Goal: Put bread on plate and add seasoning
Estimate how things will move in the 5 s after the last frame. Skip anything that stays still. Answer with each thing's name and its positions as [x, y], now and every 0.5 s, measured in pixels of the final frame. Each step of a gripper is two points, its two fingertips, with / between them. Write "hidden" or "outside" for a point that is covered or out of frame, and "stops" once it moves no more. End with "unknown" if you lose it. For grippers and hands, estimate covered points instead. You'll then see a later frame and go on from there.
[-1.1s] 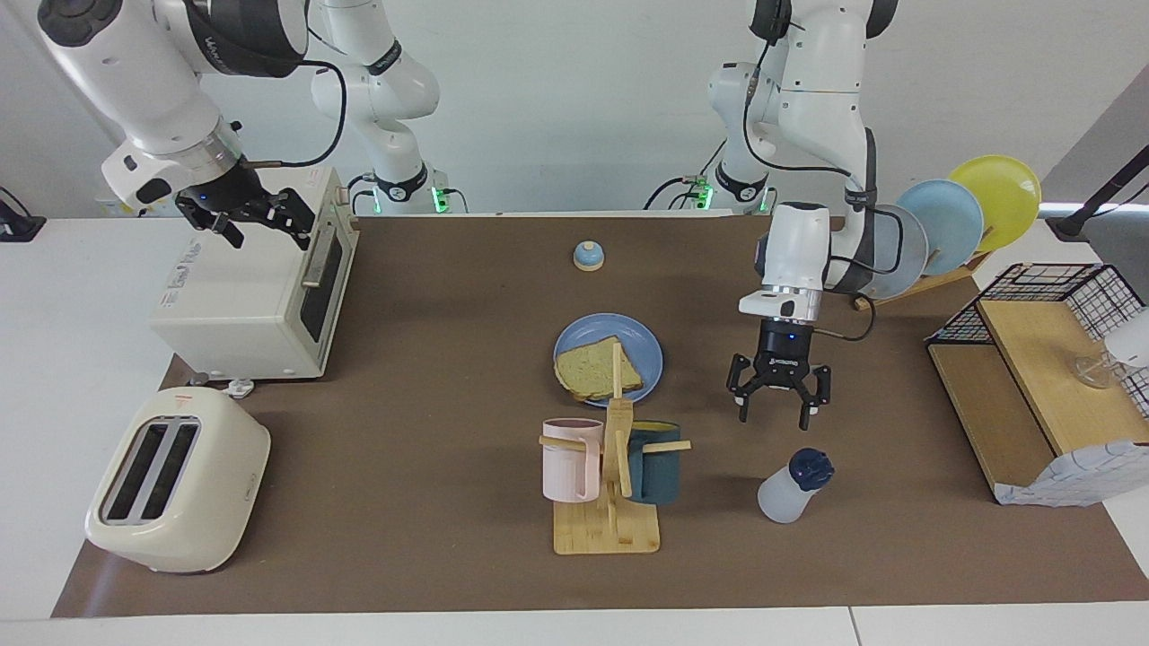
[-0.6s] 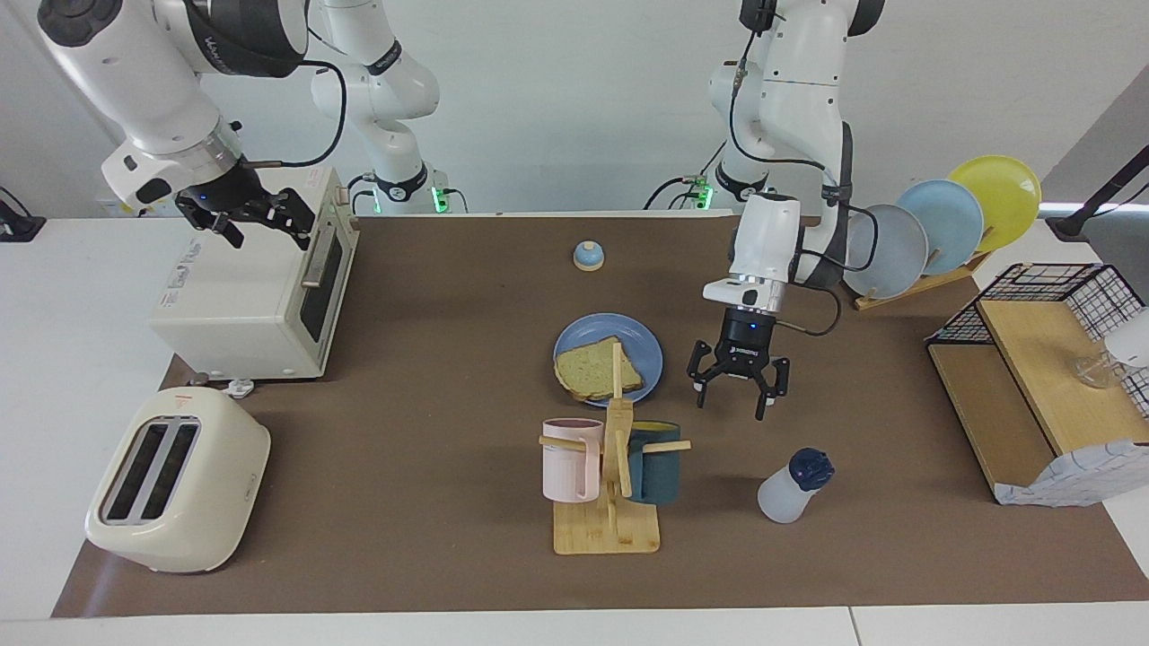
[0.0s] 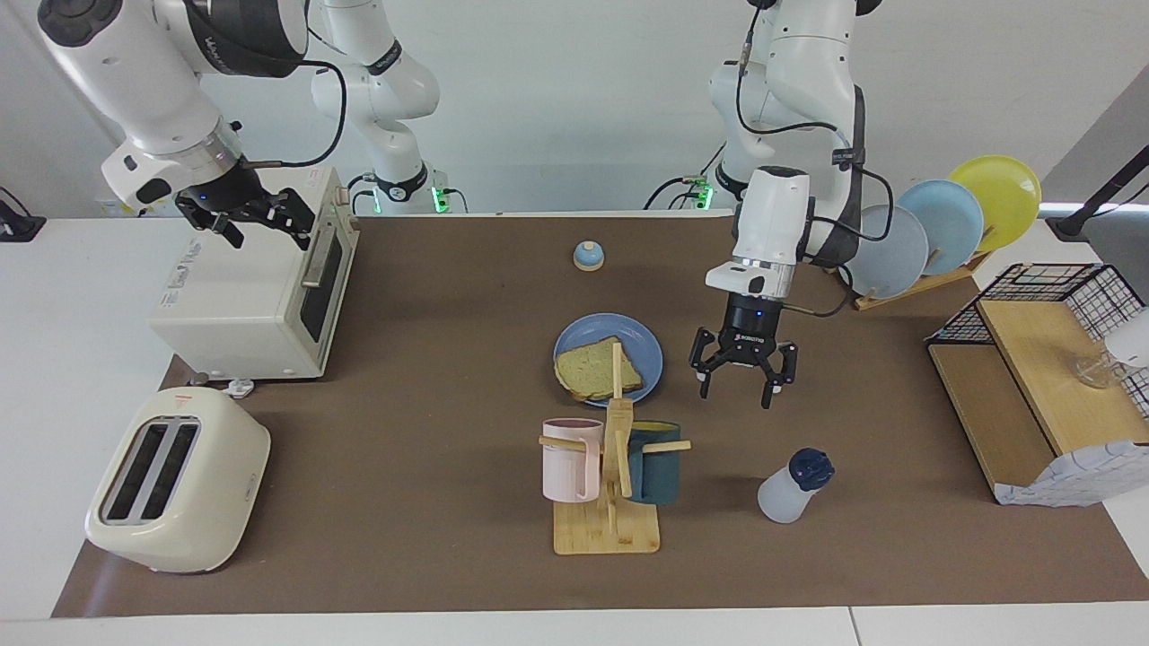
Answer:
robot's left gripper: [711, 397]/[768, 406] [721, 388]/[781, 393] [746, 356]/[809, 358] [840, 319]/[907, 323] [869, 265]/[934, 272] [869, 253]/[933, 259] [874, 216]/[937, 219] [855, 221]/[916, 224] [865, 211]/[928, 214] stops

